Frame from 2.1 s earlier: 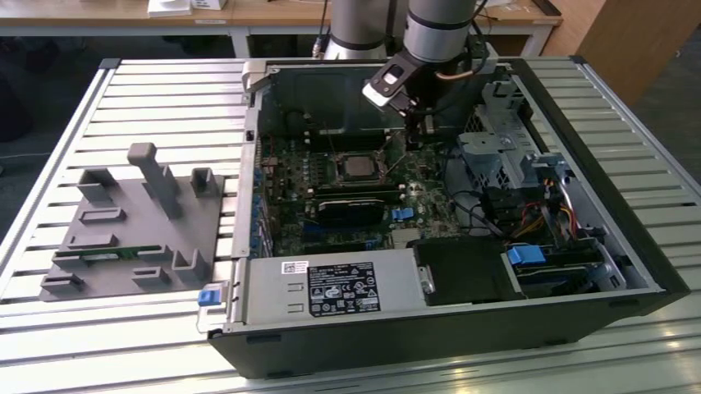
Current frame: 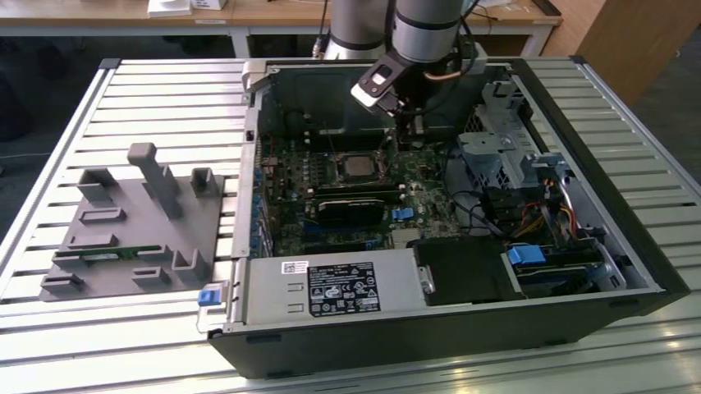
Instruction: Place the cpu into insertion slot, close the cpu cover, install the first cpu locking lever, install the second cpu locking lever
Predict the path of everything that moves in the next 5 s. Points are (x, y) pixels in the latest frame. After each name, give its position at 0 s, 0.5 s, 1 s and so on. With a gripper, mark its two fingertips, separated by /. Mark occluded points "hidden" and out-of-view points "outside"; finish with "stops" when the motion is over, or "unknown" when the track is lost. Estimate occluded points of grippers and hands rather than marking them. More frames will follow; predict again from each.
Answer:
metal cpu cover: (389, 158) (387, 156) (387, 156) (386, 156) (385, 155) (384, 155) (383, 154) (379, 156) (373, 159) (367, 162) (362, 165)

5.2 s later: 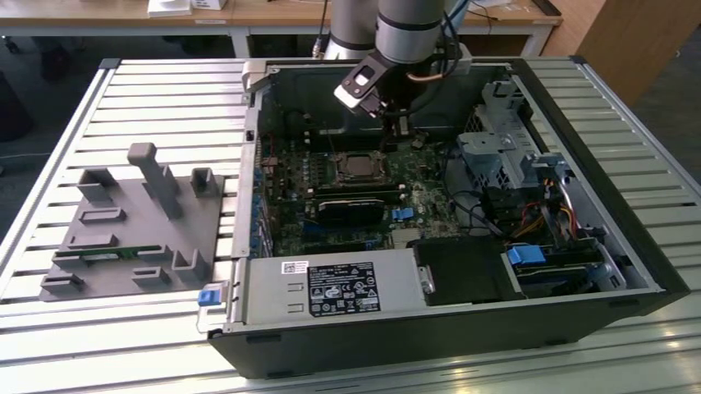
gripper: (388, 156)/(388, 156) (386, 157)/(386, 157) (385, 158)/(385, 158) (383, 159)/(383, 158) (381, 159)/(381, 159) (376, 159)/(376, 159) (373, 160)/(373, 159) (367, 160)/(367, 159) (364, 160)/(364, 160) stops

